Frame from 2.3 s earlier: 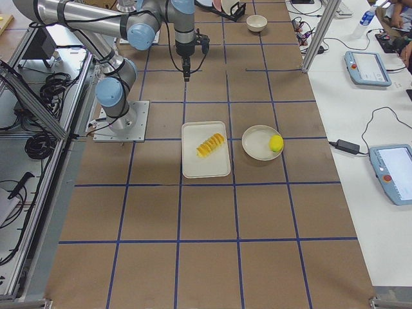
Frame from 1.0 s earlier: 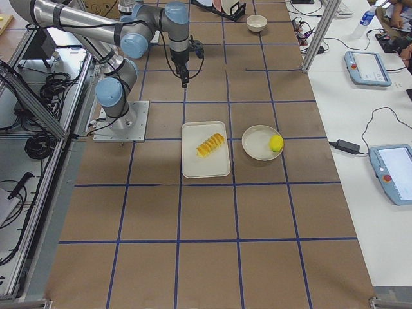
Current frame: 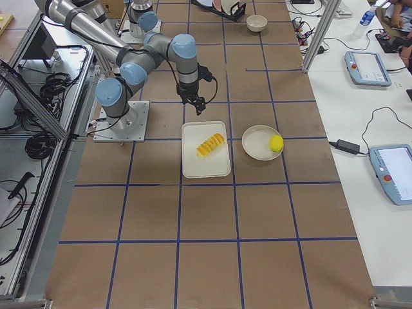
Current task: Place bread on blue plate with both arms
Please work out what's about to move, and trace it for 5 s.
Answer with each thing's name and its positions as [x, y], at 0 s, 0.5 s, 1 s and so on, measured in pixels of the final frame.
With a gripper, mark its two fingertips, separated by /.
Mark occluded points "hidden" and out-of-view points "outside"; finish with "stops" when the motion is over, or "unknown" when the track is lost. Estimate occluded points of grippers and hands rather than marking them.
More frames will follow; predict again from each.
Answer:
yellow ridged bread: [210, 145] [210, 145] [211, 145] [211, 145] [211, 145] [209, 136] [203, 114] [200, 92] [200, 71] [200, 61] [200, 60]
blue plate: [204, 1] [204, 1] [204, 1] [204, 1] [204, 1] [204, 1] [204, 1] [204, 1] hidden hidden [216, 25]
robot's right gripper: [187, 105]/[200, 116] [199, 119]/[213, 129] [206, 131]/[219, 141] [207, 140]/[219, 151] [206, 144]/[213, 153] [212, 145]/[214, 148] [206, 127]/[207, 129] [195, 85]/[195, 87] [199, 66]/[199, 68] [200, 63]/[201, 64] [200, 62]/[200, 64]

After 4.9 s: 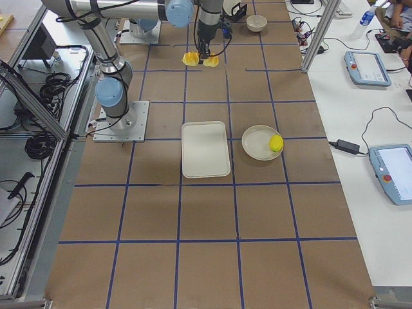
yellow ridged bread: [200, 60] [199, 60] [199, 60] [199, 60] [201, 59] [203, 59] [212, 58] [223, 58] [225, 61] [226, 64] [227, 67]
blue plate: [216, 23] [217, 34] [219, 46] [220, 55] [220, 63] [220, 70] stops
robot's left gripper: outside [225, 2]/[224, 2] [225, 32]/[225, 33] [226, 48]/[226, 49] [231, 51]/[230, 53] [235, 32]/[233, 38] [227, 5]/[225, 12] outside/[221, 2] outside/[220, 0] stops
robot's right gripper: [200, 62]/[200, 64] [199, 62]/[200, 64] [198, 63]/[199, 65] [198, 64]/[199, 65] [197, 64]/[198, 66] [201, 63]/[201, 65] [212, 55]/[212, 57] [223, 59]/[223, 61] [224, 63]/[224, 65] [227, 66]/[227, 68] [225, 67]/[226, 71]

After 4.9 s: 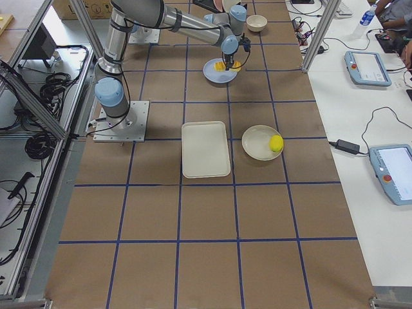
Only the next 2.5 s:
robot's right gripper: [226, 68]/[226, 70] [225, 58]/[228, 67] [221, 58]/[226, 69] [212, 62]/[219, 74] [202, 67]/[209, 80] [195, 64]/[201, 77]

